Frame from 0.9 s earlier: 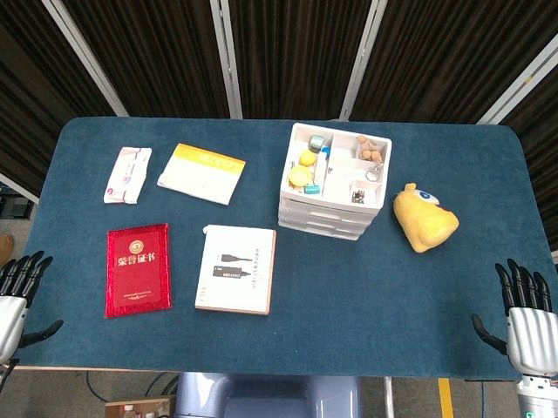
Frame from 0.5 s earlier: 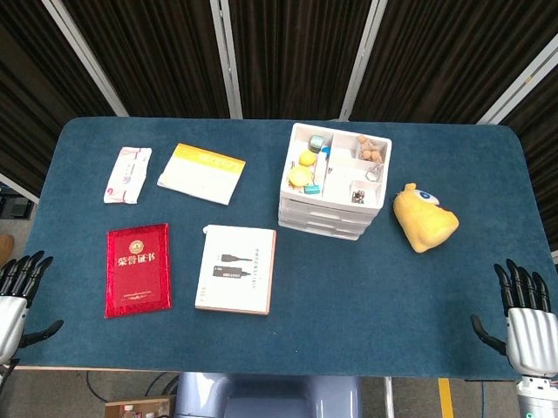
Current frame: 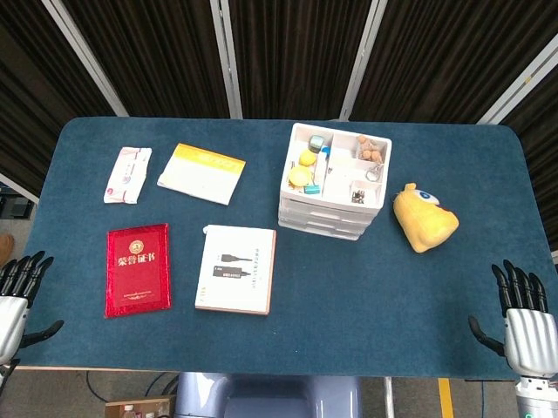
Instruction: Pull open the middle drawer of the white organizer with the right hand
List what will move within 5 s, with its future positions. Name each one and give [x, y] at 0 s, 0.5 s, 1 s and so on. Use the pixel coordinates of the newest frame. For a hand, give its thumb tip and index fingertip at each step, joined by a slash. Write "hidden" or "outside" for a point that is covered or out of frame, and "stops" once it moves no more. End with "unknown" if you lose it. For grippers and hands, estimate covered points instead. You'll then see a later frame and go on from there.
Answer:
translucent middle drawer: [328, 199] [328, 199] [328, 199] [328, 199] [328, 199] [328, 199] [326, 202] [322, 213] [322, 219] stops
right hand: [471, 317]/[493, 266] [432, 305]/[447, 257] [368, 286]/[369, 248] [330, 265]/[333, 233] [319, 257]/[324, 227] [308, 250]/[314, 223] [302, 248]/[305, 225] [298, 261]/[299, 239] [299, 276]/[311, 250] [314, 278]/[315, 246] [332, 265]/[326, 243]

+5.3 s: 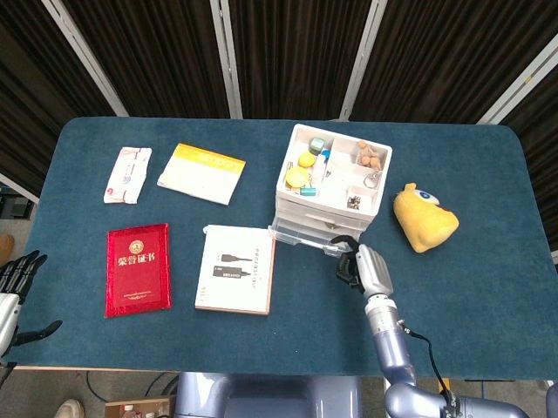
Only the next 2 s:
translucent middle drawer: [322, 219] [320, 233] [319, 244] stops
right hand: [343, 257]/[332, 241] [342, 270]/[330, 260] [340, 288]/[335, 264] [359, 298]/[371, 250] [396, 298]/[412, 248]

